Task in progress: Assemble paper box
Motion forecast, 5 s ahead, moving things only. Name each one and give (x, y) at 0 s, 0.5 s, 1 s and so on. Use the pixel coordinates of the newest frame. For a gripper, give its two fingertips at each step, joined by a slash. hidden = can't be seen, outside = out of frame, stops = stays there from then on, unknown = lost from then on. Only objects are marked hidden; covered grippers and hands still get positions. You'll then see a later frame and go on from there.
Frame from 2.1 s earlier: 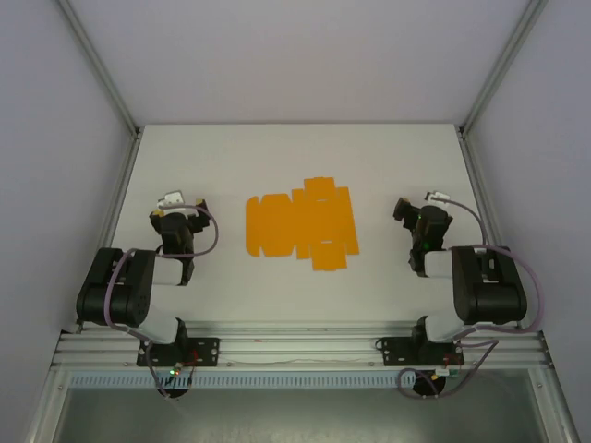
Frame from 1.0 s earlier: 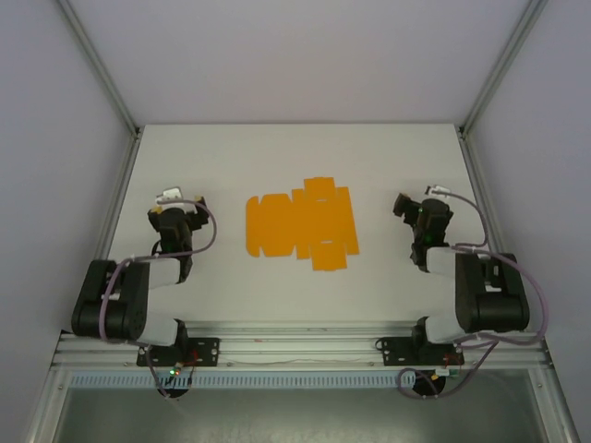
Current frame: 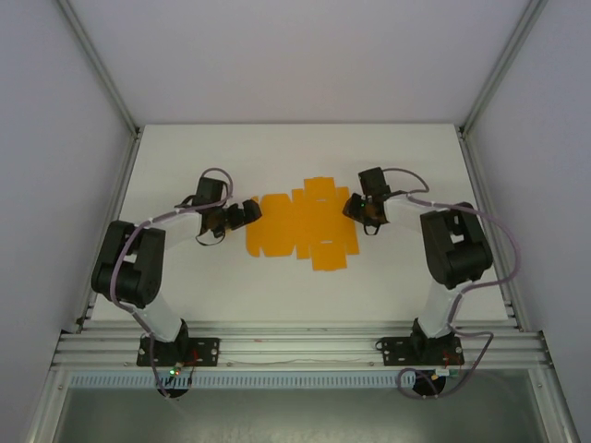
orange paper box: (304, 224) (305, 224) (307, 222) (313, 219) (316, 218) (315, 196) (317, 172) (321, 161) (322, 163) (322, 167) (321, 189)
robot's left gripper: (235, 222)/(259, 213) (245, 222)/(269, 212) (254, 220)/(276, 211) (284, 194)/(297, 186) (274, 207)/(287, 205) (282, 199)/(283, 199) (275, 178)/(276, 179) (271, 175)/(272, 175) (270, 176)/(270, 176) (270, 178)/(271, 178) (268, 200)/(269, 200)
robot's right gripper: (343, 209)/(352, 210) (346, 211)/(352, 212) (346, 213)/(351, 214) (346, 211)/(350, 212) (344, 211)/(349, 212) (348, 207)/(365, 210) (368, 181)/(381, 178) (370, 182)/(374, 178) (372, 184)/(374, 180) (374, 180)/(374, 180) (358, 188)/(358, 188)

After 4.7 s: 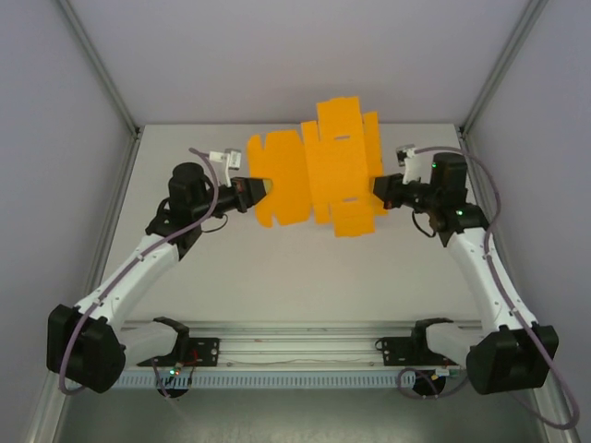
orange paper box: (320, 170) (322, 202) (324, 228) (321, 234) (320, 232) (318, 228) (316, 225) (315, 225) (310, 215) (308, 217) (313, 222)
robot's left gripper: (270, 182)/(271, 182) (265, 224)/(270, 223) (250, 223)/(274, 220) (257, 173)/(280, 169) (285, 177)/(305, 175) (294, 185)/(310, 184) (306, 187)/(315, 183) (307, 189)/(315, 186) (242, 198)/(266, 193) (255, 201)/(270, 204) (253, 196)/(267, 198)
robot's right gripper: (370, 178)/(370, 178) (353, 196)/(353, 196) (349, 202)/(349, 202) (334, 193)/(334, 193) (333, 189)/(333, 189) (331, 184)/(331, 184) (331, 184)/(331, 184) (332, 185)/(332, 185) (341, 177)/(341, 177) (337, 183)/(337, 183) (337, 185)/(337, 185)

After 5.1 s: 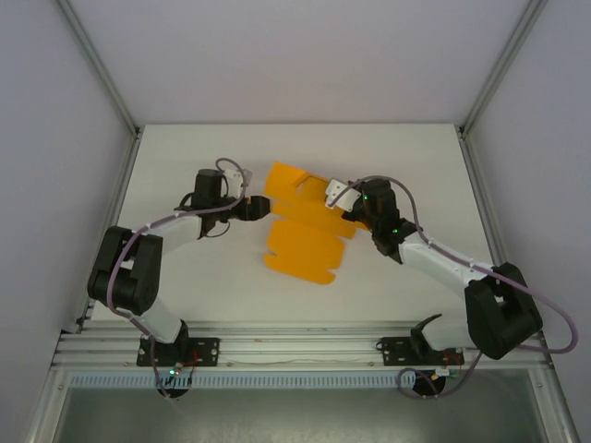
robot's left gripper: (259, 200)/(273, 203) (280, 202)/(289, 208) (291, 200)/(295, 203) (293, 203)/(294, 203) (288, 201)/(288, 201) (283, 212)/(288, 209) (253, 215)/(277, 207) (247, 170)/(272, 176) (266, 182)/(278, 197) (272, 199)/(277, 205) (281, 205)/(281, 205)
robot's right gripper: (339, 184)/(339, 184) (339, 182)/(339, 182) (339, 183)/(339, 183) (340, 183)/(340, 183) (323, 199)/(323, 199) (320, 204)/(320, 204) (328, 195)/(328, 195) stops

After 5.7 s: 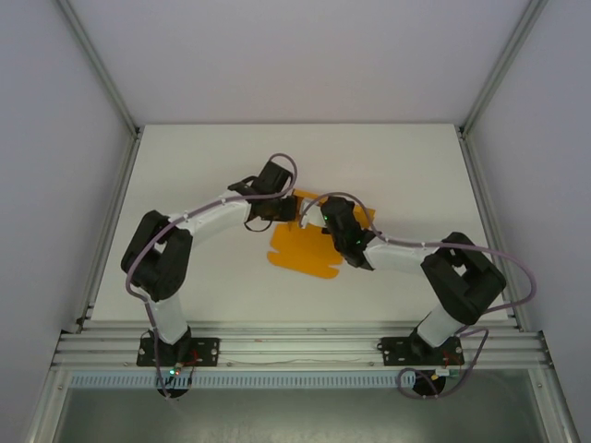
robot's left gripper: (294, 210)/(295, 210) (287, 217)/(294, 219) (251, 190)/(281, 192) (244, 195)/(262, 194) (276, 221)/(286, 223) (289, 219)/(299, 223) (279, 221)/(290, 226) (270, 211)/(284, 216) (278, 214)/(292, 222) (280, 216)/(297, 226) (274, 218)/(291, 228)

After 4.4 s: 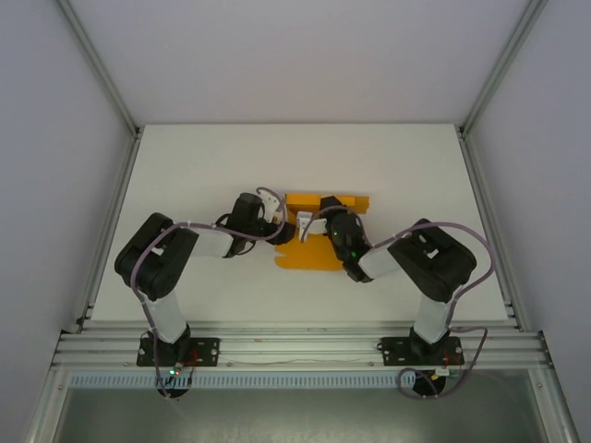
orange paper box: (319, 230) (316, 233) (316, 233) (315, 229) (314, 225) (313, 221) (312, 219) stops
robot's left gripper: (280, 217)/(296, 227) (275, 219)/(291, 228) (278, 214)/(296, 225) (291, 209)/(298, 213) (290, 206)/(295, 208) (287, 201)/(295, 203) (285, 201)/(293, 202) (274, 205)/(294, 210) (260, 199)/(278, 204) (279, 195)/(292, 201) (253, 198)/(272, 204)
robot's right gripper: (320, 195)/(320, 195) (321, 202)/(321, 202) (320, 203)/(320, 203) (322, 201)/(322, 201) (321, 198)/(321, 198) (320, 194)/(320, 194) (317, 193)/(317, 193) (318, 192)/(318, 192) (318, 189)/(318, 189) (320, 182)/(320, 182) (322, 185)/(322, 185)

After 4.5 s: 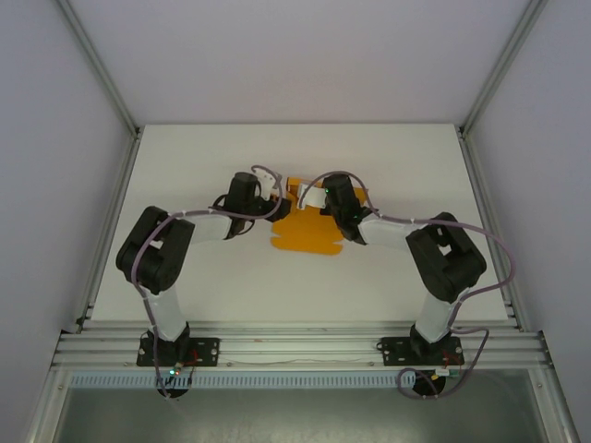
robot's left gripper: (279, 195)/(292, 201) (253, 199)/(272, 204) (277, 188)/(293, 192) (255, 188)/(273, 190) (272, 192)/(278, 194) (285, 203)/(286, 203) (282, 208)/(284, 209) (268, 202)/(286, 207) (230, 185)/(257, 183) (275, 207)/(295, 215) (285, 197)/(298, 204)

